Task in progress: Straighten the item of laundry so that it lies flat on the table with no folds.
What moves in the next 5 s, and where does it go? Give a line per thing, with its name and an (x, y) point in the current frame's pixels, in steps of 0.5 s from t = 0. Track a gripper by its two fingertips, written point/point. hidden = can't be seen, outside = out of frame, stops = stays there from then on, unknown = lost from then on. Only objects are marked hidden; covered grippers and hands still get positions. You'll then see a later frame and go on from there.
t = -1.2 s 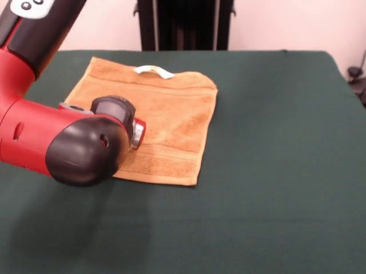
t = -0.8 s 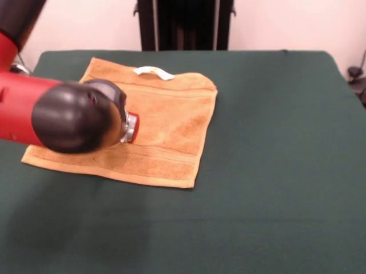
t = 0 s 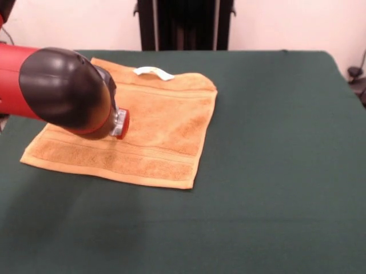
orange towel: (129, 126) (129, 129) (128, 134) (127, 141) (125, 151) (123, 161) (121, 170) (120, 175) stops
gripper: (121, 134)/(101, 130) (120, 139)/(100, 134) (119, 143)/(100, 137) (119, 153)/(99, 145) (116, 165)/(95, 158) (114, 173)/(92, 169) (112, 183)/(89, 178) (110, 188)/(87, 183) (113, 187)/(90, 183) (122, 173)/(97, 174) (117, 158)/(91, 162)

